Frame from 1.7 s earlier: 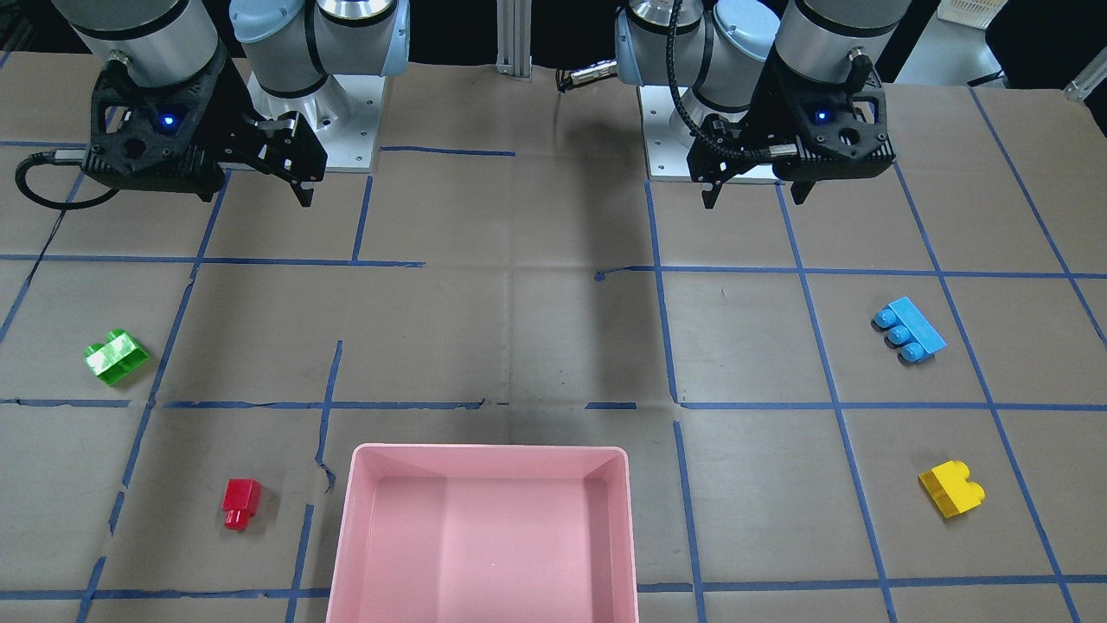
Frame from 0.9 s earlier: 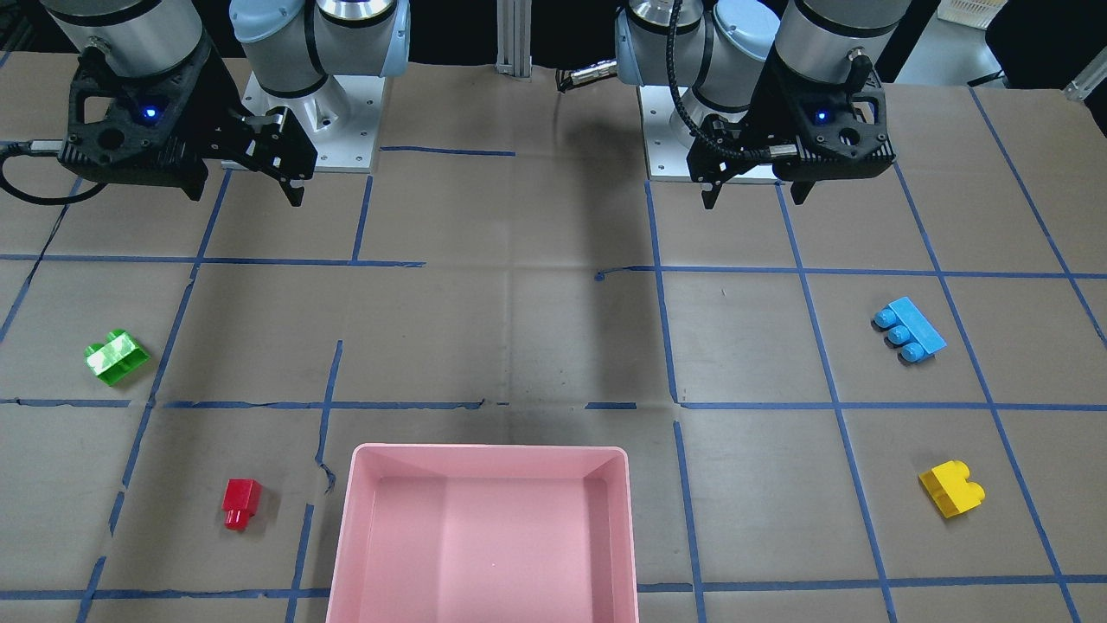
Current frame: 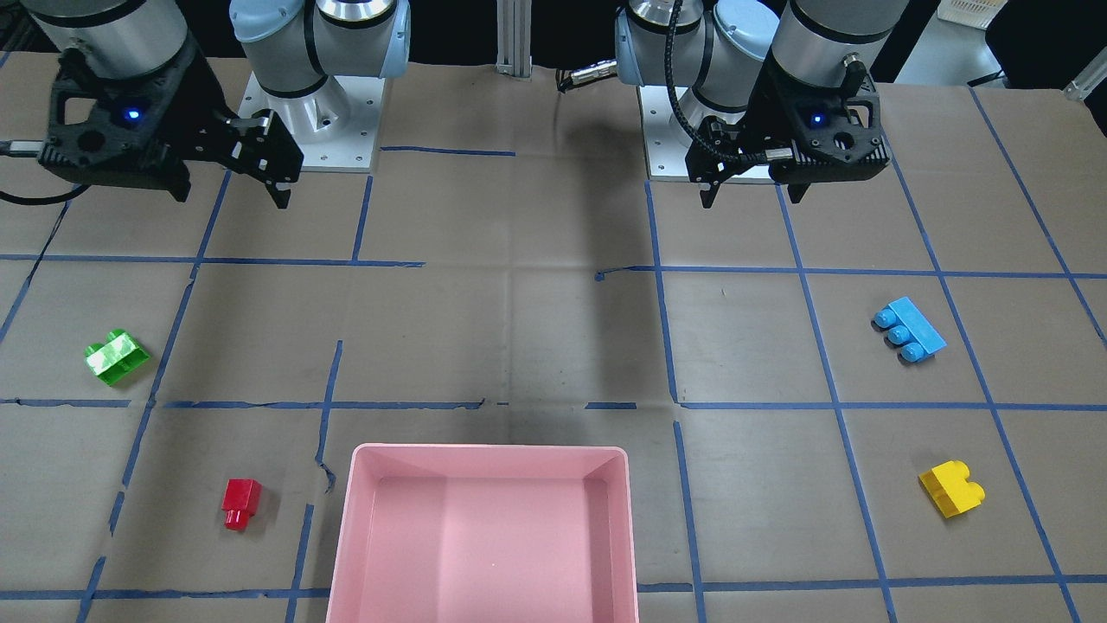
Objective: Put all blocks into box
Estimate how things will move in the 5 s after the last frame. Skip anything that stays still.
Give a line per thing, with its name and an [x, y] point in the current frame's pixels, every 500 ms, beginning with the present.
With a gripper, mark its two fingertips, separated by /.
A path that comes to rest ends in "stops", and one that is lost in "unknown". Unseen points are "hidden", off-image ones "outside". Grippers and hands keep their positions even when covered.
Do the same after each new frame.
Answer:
green block: [116, 356] [116, 356] [116, 356] [116, 356] [116, 356] [116, 356] [116, 356] [116, 356] [108, 357] [89, 359] [54, 349]
robot's left gripper: [788, 197]/[710, 202] [838, 178]/[766, 189] [927, 185]/[870, 203] [952, 245]/[909, 271] [966, 298]/[930, 325] [953, 322]/[917, 349] [946, 327]/[910, 353] [935, 323]/[898, 348] [928, 323]/[892, 347] [928, 326]/[893, 349] [924, 331]/[898, 349]
robot's right gripper: [270, 205]/[179, 199] [165, 213]/[70, 225] [39, 236]/outside outside [81, 307]/[13, 346] [135, 314]/[78, 354] [136, 327]/[80, 368] [140, 329]/[86, 370] [136, 334]/[91, 368] [124, 339]/[83, 368] [72, 337]/[20, 365]

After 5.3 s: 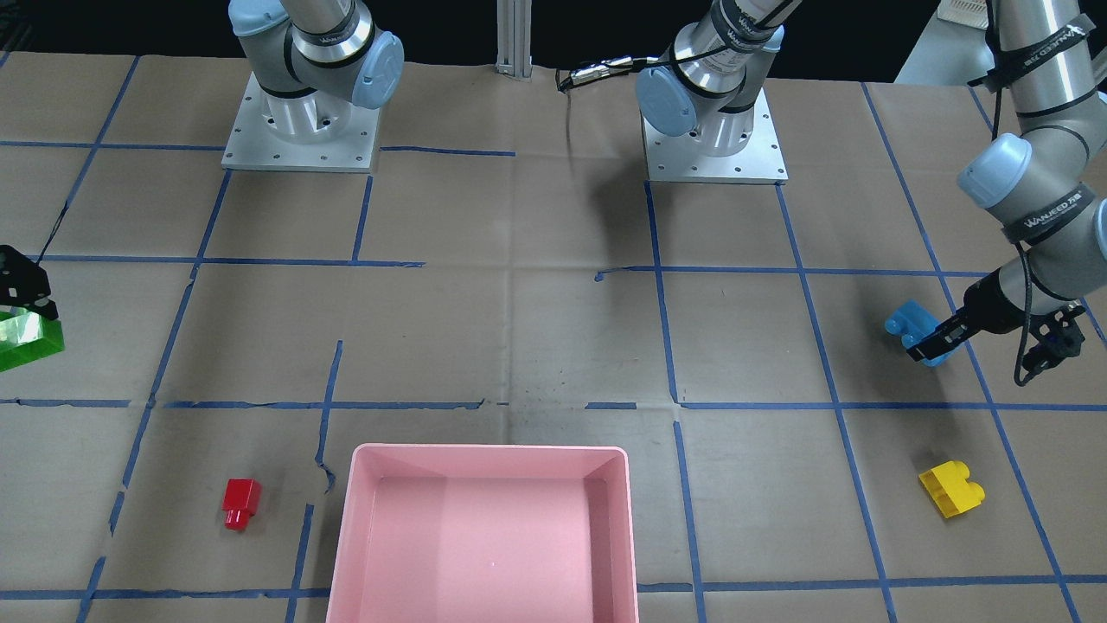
green block: [26, 337] [105, 335] [185, 332] [206, 336] [223, 340] [248, 353] [313, 410] [387, 461] [461, 512] [507, 543] [507, 543]
blue block: [920, 332] [856, 364] [791, 396] [699, 472] [604, 551] [526, 616] stops
robot's left gripper: [931, 335]/[909, 353] [874, 362]/[859, 388] [755, 427]/[749, 466] [626, 530]/[627, 584] [535, 557]/outside [595, 529]/[591, 602] [784, 502]/[754, 554] [954, 488]/[899, 513] [984, 485]/[930, 505] [980, 473]/[929, 494] [979, 469]/[930, 490]
robot's right gripper: [58, 317]/outside [151, 311]/[87, 322] [262, 318]/[200, 319] [278, 323]/[216, 324] [278, 325]/[216, 326] [279, 331]/[217, 332] [357, 395]/[295, 399] [480, 488]/[422, 491] [507, 510]/[439, 514] [456, 495]/[372, 496] [318, 407]/[222, 405]

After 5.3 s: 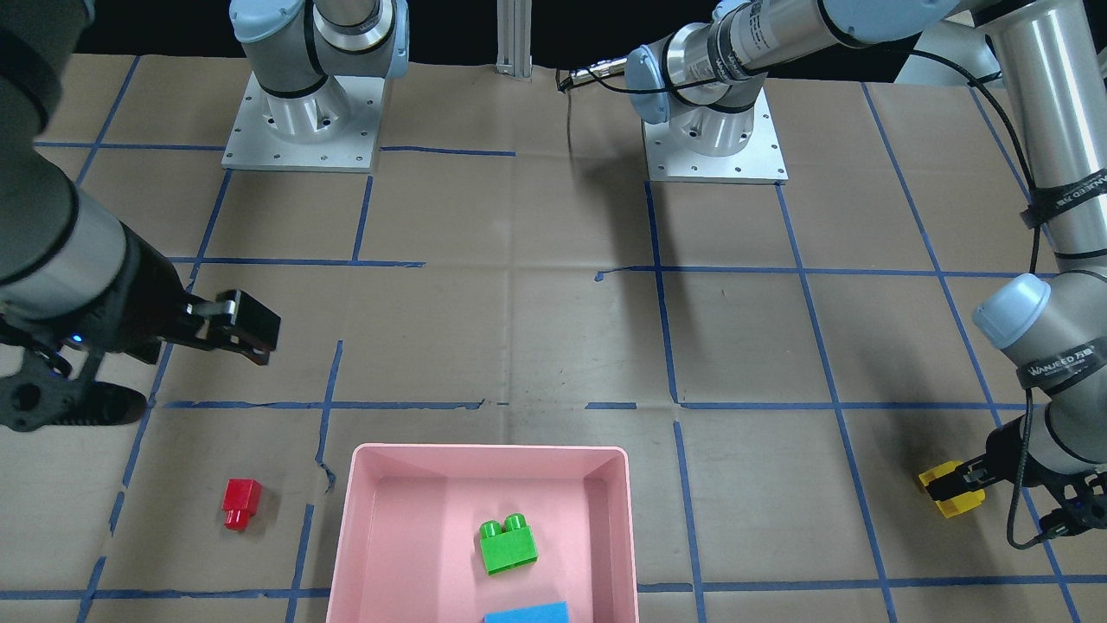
yellow block: [951, 488] [956, 486] [891, 513] [813, 539] [708, 554] [603, 570] [585, 573] stops
red block: [240, 502] [240, 502] [240, 502] [240, 502] [240, 502] [240, 502] [238, 501] [232, 490] [221, 467] [247, 466] [332, 499]
robot's left gripper: [977, 472]/[931, 491] [974, 481]/[943, 497] [942, 501]/[905, 517] [765, 528]/[714, 533] [613, 538]/[559, 534] [588, 543]/[522, 535] [617, 504]/[534, 494] [681, 390]/[592, 381] [742, 270]/[657, 264] [768, 233]/[688, 227] [782, 225]/[702, 222]
robot's right gripper: [252, 339]/[153, 339] [230, 371]/[140, 368] [254, 449]/[174, 447] [264, 504]/[188, 507] [264, 517]/[192, 521] [262, 518]/[211, 520] [252, 516]/[224, 517] [234, 519]/[208, 520] [209, 484]/[181, 485] [280, 476]/[251, 474] [404, 508]/[376, 507]

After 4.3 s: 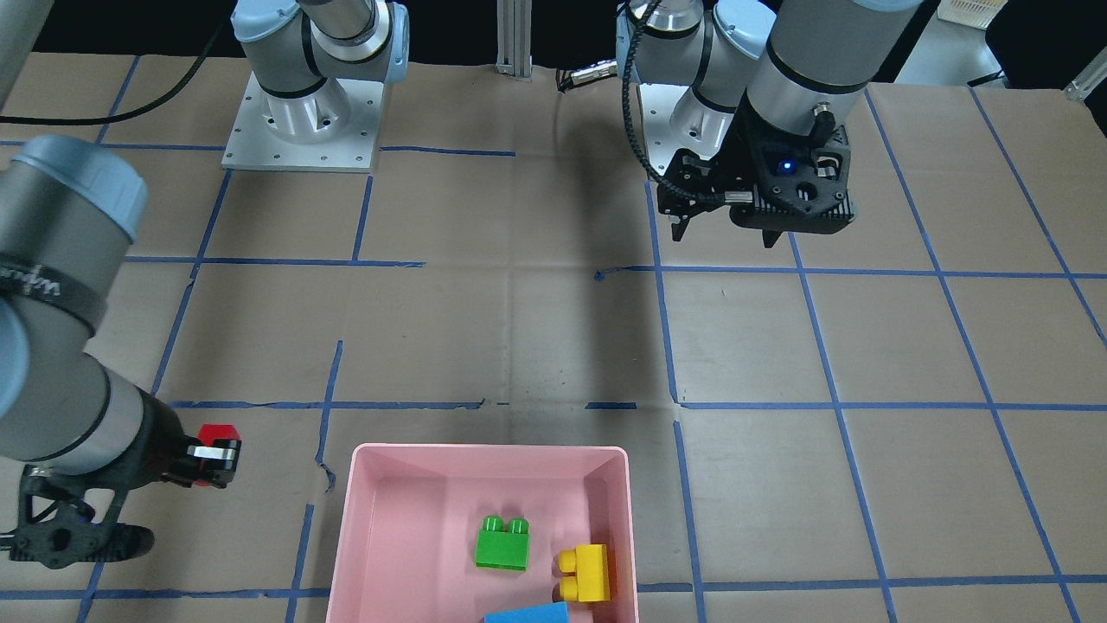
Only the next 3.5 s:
red block: [215, 453] [300, 486] [385, 519] [410, 538] [401, 542] stops
robot's left gripper: [762, 239]/[681, 233] [780, 228]/[700, 225] [784, 222]/[703, 219] [783, 233]/[702, 231] [782, 233]/[701, 229] [782, 226]/[701, 222] stops
robot's right gripper: [239, 475]/[210, 474] [365, 488]/[336, 487] [430, 540]/[403, 540] [447, 546]/[380, 547] [422, 477]/[336, 475] [324, 333]/[234, 332] [313, 225]/[228, 218] [326, 206]/[241, 197]

